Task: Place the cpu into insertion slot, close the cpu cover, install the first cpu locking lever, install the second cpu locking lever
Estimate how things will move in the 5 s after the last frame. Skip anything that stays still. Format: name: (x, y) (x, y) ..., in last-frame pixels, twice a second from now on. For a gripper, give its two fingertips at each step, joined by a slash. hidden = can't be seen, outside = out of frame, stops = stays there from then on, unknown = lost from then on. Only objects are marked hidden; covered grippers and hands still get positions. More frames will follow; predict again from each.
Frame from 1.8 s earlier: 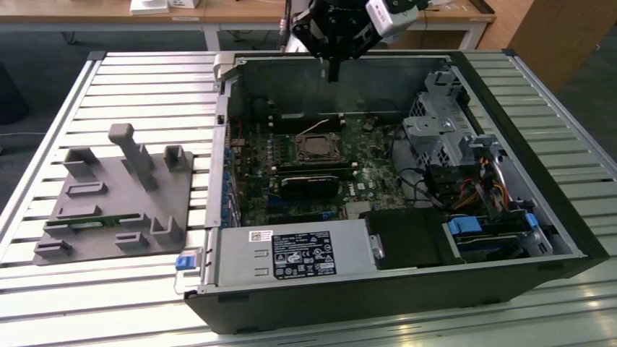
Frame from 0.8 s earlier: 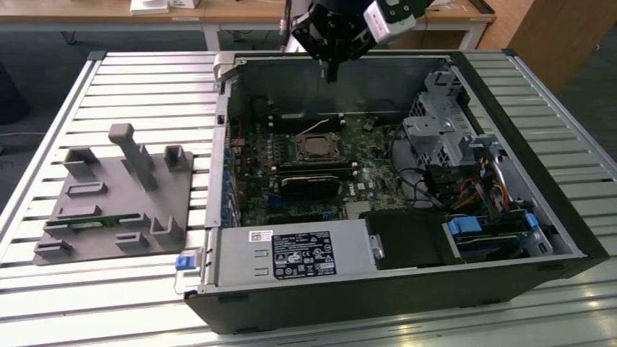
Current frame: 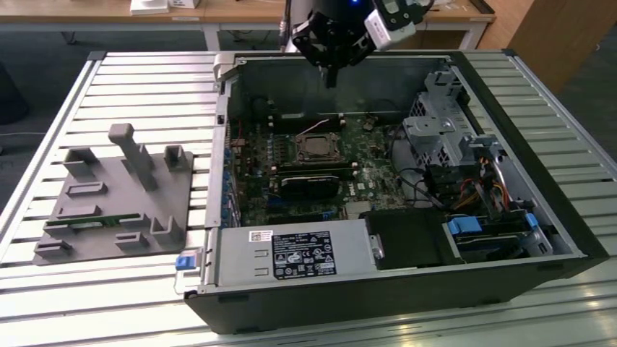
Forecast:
gripper: (328, 92)/(328, 92) (329, 94)/(328, 94) (328, 96)/(328, 96) (328, 98)/(327, 98) (327, 100)/(327, 100) (327, 102)/(327, 102) (327, 105)/(326, 106) (327, 106)/(326, 106) (326, 107)/(326, 107) stops

